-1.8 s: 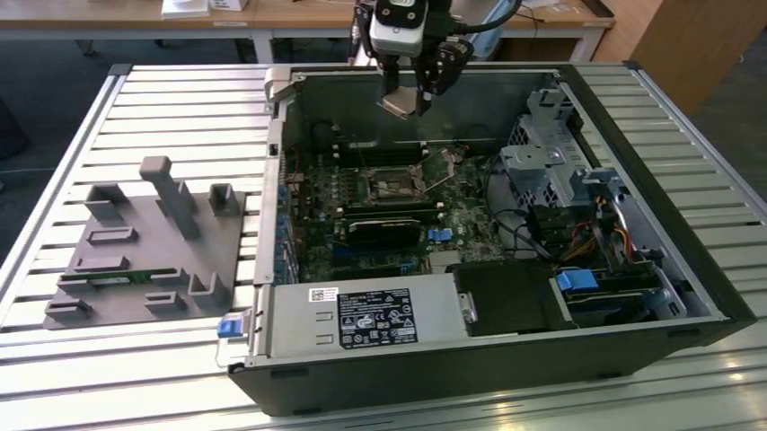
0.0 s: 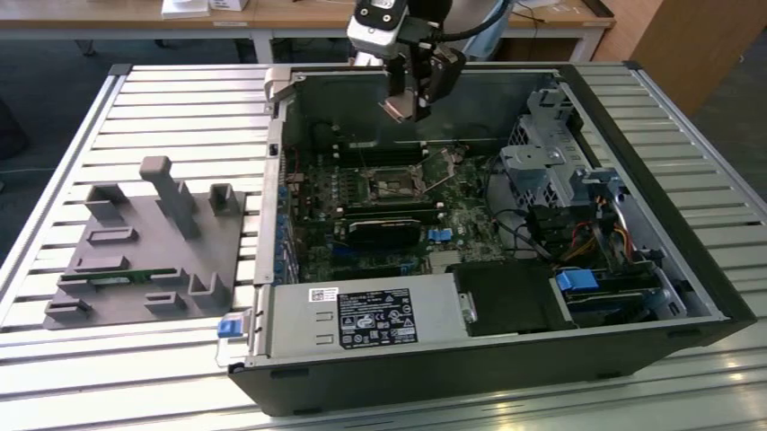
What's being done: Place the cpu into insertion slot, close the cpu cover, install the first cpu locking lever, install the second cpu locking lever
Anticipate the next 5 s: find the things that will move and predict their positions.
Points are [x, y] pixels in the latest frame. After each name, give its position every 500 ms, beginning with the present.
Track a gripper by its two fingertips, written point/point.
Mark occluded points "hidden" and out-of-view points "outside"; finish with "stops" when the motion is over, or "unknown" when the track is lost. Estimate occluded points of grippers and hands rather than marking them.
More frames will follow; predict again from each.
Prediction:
square silver CPU chip: [403, 107] [403, 108] [403, 108] [403, 109] [403, 110] [403, 111] [403, 112] [403, 112] [403, 115] [402, 118] [402, 122]
gripper: [417, 129]/[397, 109] [416, 130]/[398, 109] [415, 132]/[398, 110] [414, 133]/[399, 111] [412, 134]/[399, 112] [410, 135]/[399, 113] [409, 137]/[400, 114] [408, 138]/[400, 115] [406, 139]/[400, 116] [405, 142]/[400, 119] [405, 147]/[400, 123]

